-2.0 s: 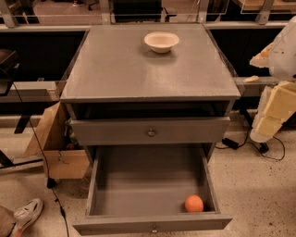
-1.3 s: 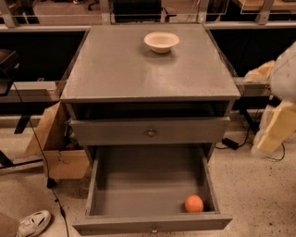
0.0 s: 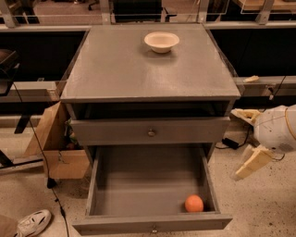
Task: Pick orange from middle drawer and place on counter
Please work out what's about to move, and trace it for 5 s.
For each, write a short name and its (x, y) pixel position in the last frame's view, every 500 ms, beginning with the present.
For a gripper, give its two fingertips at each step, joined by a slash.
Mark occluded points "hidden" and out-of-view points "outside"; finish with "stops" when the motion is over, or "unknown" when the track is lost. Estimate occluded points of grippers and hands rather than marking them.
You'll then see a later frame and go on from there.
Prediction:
white robot gripper with yellow fingers: (233, 112)/(235, 179) (223, 122)/(223, 181) (207, 143)/(203, 184) (196, 161)/(193, 190) (196, 156)/(191, 203) (195, 160)/(189, 202) (194, 165)/(188, 200) (191, 173)/(185, 198) (192, 173)/(184, 207) (193, 175)/(186, 209) (189, 183)/(185, 200)

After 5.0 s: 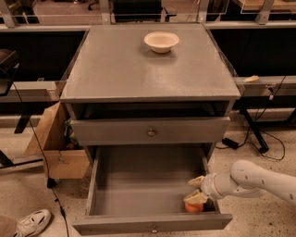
white robot gripper with yellow fingers: (189, 183)/(185, 200) (189, 182)/(185, 202) (191, 181)/(186, 208) (193, 181)/(188, 210) (192, 181)/(187, 210) (192, 181)/(187, 210) (191, 181)/(187, 210) (190, 180)/(184, 210) (188, 175)/(182, 206) (186, 169)/(180, 201) (187, 168)/(182, 200)

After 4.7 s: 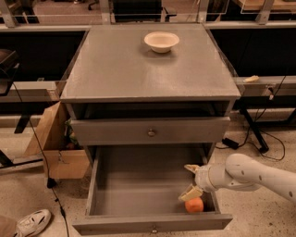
orange: (194, 204) (194, 204) (194, 204) (194, 204) (194, 205) (194, 201) (193, 197) (193, 197) (192, 200) (193, 195) (196, 181)
white robot gripper with yellow fingers: (185, 167)/(180, 199) (188, 169)/(183, 201) (191, 171)/(186, 203) (193, 173)/(188, 206) (194, 176)/(190, 210) (194, 179)/(189, 210) (193, 181)/(189, 210) (192, 186)/(188, 210) (190, 189)/(186, 210) (190, 184)/(187, 206) (192, 170)/(190, 192)

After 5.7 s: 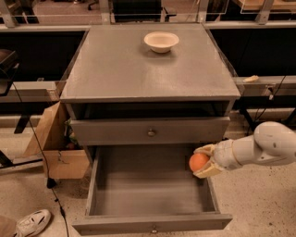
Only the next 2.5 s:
orange: (199, 163) (198, 127) (196, 91) (197, 76) (198, 68) (200, 67)
white robot gripper with yellow fingers: (195, 151)/(194, 174) (192, 115)/(192, 140) (190, 78)/(191, 106) (193, 63)/(190, 88) (197, 57)/(188, 79) (201, 57)/(190, 76)

